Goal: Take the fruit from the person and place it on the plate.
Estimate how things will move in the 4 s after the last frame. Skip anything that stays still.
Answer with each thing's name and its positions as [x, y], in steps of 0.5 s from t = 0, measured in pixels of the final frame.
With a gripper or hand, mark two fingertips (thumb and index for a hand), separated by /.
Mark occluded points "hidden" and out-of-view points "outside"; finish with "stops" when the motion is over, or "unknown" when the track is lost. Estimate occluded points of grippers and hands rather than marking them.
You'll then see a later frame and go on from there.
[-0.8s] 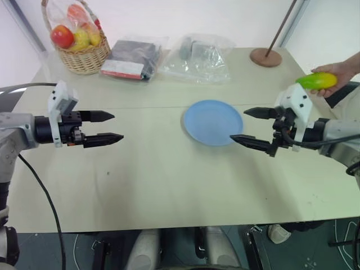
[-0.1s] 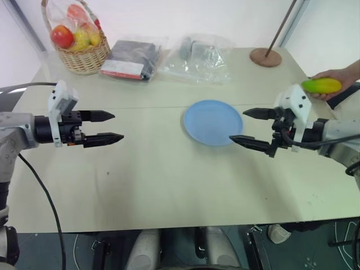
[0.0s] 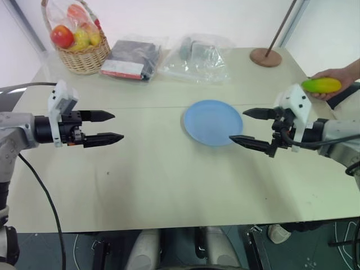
green and yellow mango: [321, 86] [316, 76] [234, 54] [178, 50] [178, 55] [182, 54] [178, 51] [180, 51] [206, 107]
left gripper: [115, 116]/[124, 137] [116, 116]/[125, 136] [117, 114]/[126, 135] [120, 111]/[129, 130] [121, 110]/[131, 129] stops
right gripper: [242, 113]/[229, 137] [242, 113]/[229, 137] [242, 108]/[228, 132] [229, 82]/[211, 102] [208, 64]/[190, 81] [189, 59]/[172, 76] [179, 57]/[168, 71] [180, 58]/[169, 71] [206, 109]/[199, 121]
person's hand: [311, 78]/[310, 94] [304, 67]/[302, 85] [227, 42]/[215, 53] [174, 38]/[157, 42] [174, 46]/[157, 47] [179, 48]/[162, 46] [174, 42]/[158, 39] [247, 37]/[240, 24] [309, 94]/[305, 90]

